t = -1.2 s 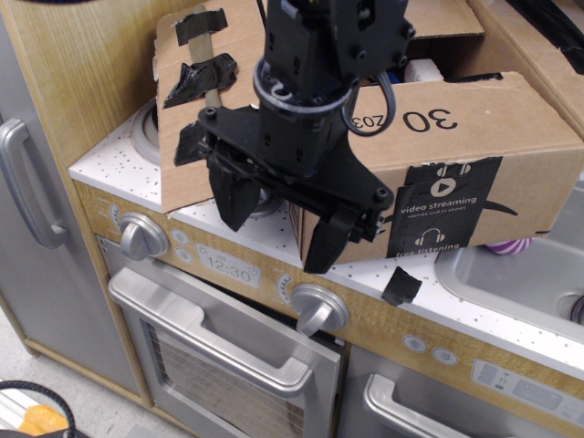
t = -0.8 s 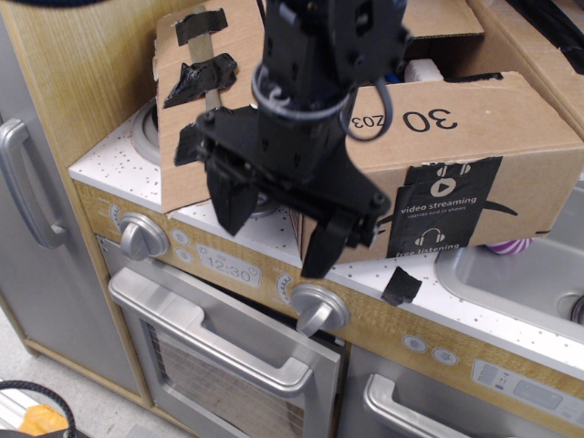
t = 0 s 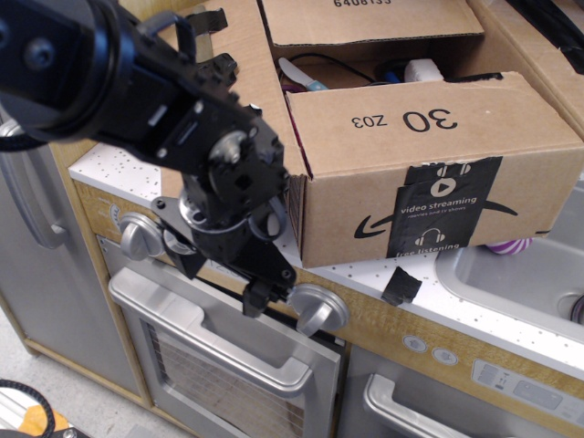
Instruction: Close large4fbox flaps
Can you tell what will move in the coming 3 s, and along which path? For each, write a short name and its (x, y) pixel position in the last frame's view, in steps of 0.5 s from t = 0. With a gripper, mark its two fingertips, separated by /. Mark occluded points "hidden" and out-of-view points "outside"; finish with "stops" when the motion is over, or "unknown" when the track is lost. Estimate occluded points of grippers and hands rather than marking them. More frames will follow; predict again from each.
taped cardboard box flap: (222, 99) (216, 80) hidden (306, 23) (321, 38) (340, 58) (351, 69)
black robot gripper: (191, 276)/(250, 315) (153, 249)/(209, 293) (167, 181)/(224, 236) (225, 119)/(279, 181) (281, 129)/(336, 185) (331, 156)/(389, 203) (360, 172)/(421, 214)

